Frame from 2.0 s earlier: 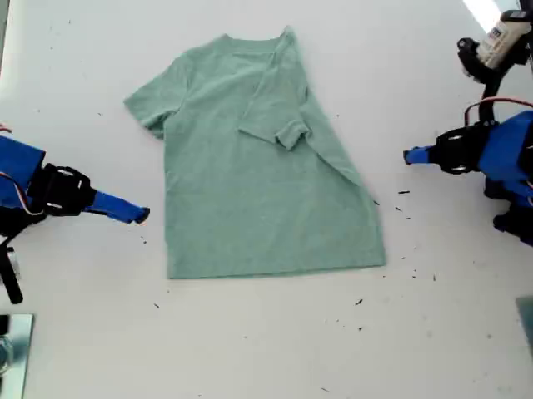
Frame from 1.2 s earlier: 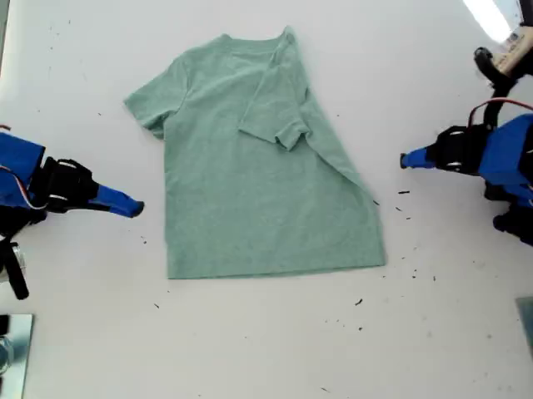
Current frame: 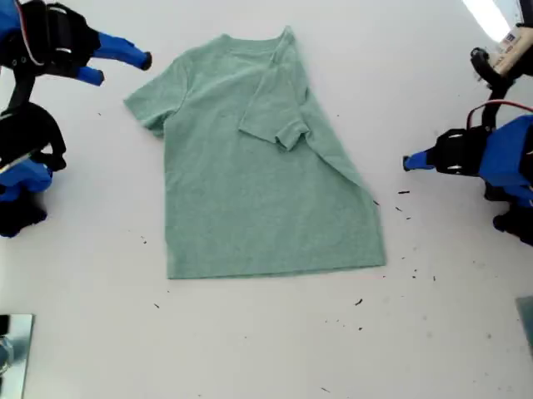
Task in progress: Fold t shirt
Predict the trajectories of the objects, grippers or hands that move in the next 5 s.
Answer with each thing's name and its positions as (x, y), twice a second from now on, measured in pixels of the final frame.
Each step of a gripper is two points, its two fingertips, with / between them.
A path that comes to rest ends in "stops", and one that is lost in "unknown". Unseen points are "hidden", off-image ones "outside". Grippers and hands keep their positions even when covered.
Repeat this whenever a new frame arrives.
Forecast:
green t-shirt: (253, 168) (253, 168) (253, 168) (248, 168) (253, 171) (258, 174) (260, 175) stops
robot's left gripper: (112, 78)/(144, 71) (128, 90)/(159, 85) (132, 115)/(158, 109) (152, 99)/(152, 99) (188, 78)/(189, 77) (263, 118)/(265, 118) (215, 75)/(234, 74) (143, 156)/(144, 156) (142, 166)/(142, 166) stops
robot's right gripper: (413, 165)/(411, 164) (413, 165)/(411, 164) (413, 165)/(411, 165) (413, 165)/(410, 165) (413, 165)/(410, 165) (413, 165)/(410, 165) (413, 166)/(410, 165) (413, 166)/(410, 165) (421, 165)/(418, 166) (391, 153)/(370, 166) (388, 216)/(364, 229)

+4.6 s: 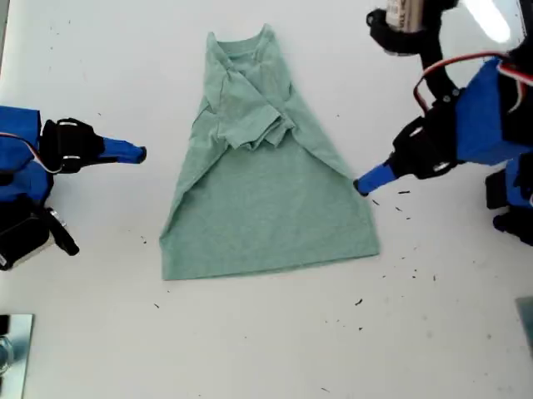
green t-shirt: (260, 175) (264, 177) (268, 178) (281, 180) (274, 180) (259, 180) (253, 190) stops
robot's left gripper: (142, 165)/(142, 165) (143, 165)/(143, 165) (143, 165)/(143, 165) (143, 165)/(143, 165) (143, 165)/(143, 165) (143, 165)/(143, 165) (143, 165)/(143, 165) (143, 165)/(143, 165) (140, 171)/(140, 171) (123, 206)/(123, 206) (135, 239)/(163, 247)
robot's right gripper: (392, 160)/(367, 176) (387, 223)/(363, 235) (381, 236)/(379, 236) (402, 218)/(401, 219) (367, 215)/(365, 216) (295, 265)/(294, 266) (281, 273)/(262, 297) (368, 187)/(364, 189) (415, 174)/(413, 175) stops

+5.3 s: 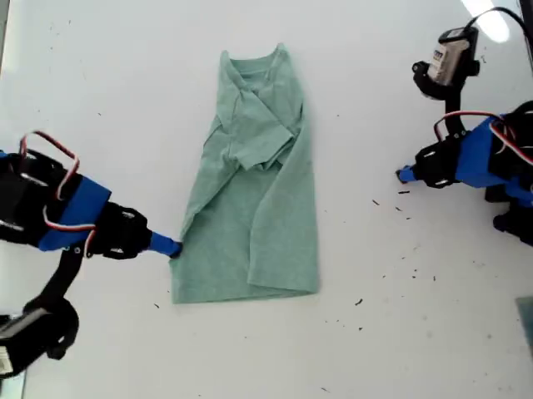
green t-shirt: (253, 190) (246, 192) (240, 193) (244, 189) (248, 185) (251, 182) (251, 182) (251, 182) (251, 182) (250, 185) (250, 198)
robot's left gripper: (138, 248)/(166, 255) (160, 269)/(179, 274) (147, 257)/(147, 257) (208, 261)/(208, 261) (272, 258)/(290, 268) (157, 193)/(167, 193) (128, 212)/(128, 212) (175, 247)/(202, 256) (202, 249)/(229, 259) (212, 267)/(223, 272) (237, 282)/(238, 282)
robot's right gripper: (411, 174)/(409, 175) (411, 174)/(409, 175) (411, 174)/(409, 175) (411, 174)/(409, 175) (411, 174)/(409, 175) (411, 174)/(409, 175) (410, 179)/(408, 180) (336, 223)/(312, 245) (298, 251)/(269, 268) (289, 279)/(265, 291) (282, 285)/(279, 286)

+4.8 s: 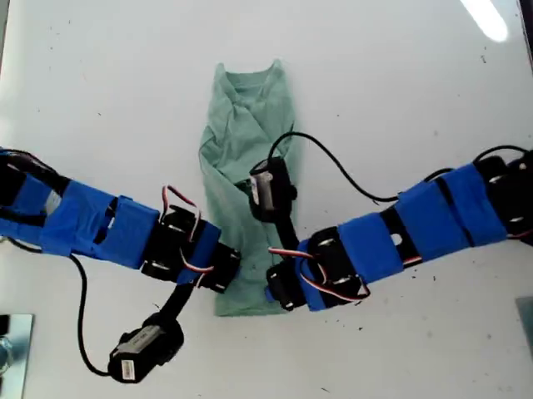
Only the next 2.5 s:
green t-shirt: (249, 189) (253, 211) (256, 223) (256, 173) (255, 147) (255, 147)
robot's left gripper: (229, 278)/(230, 278) (239, 282)/(240, 283) (231, 305)/(232, 305) (246, 193)/(246, 193) (206, 91)/(235, 87) (145, 121)/(161, 115)
robot's right gripper: (286, 283)/(279, 287) (280, 291)/(278, 293) (279, 303)/(276, 306) (273, 167)/(270, 169) (316, 57)/(272, 55) (408, 66)/(380, 64)

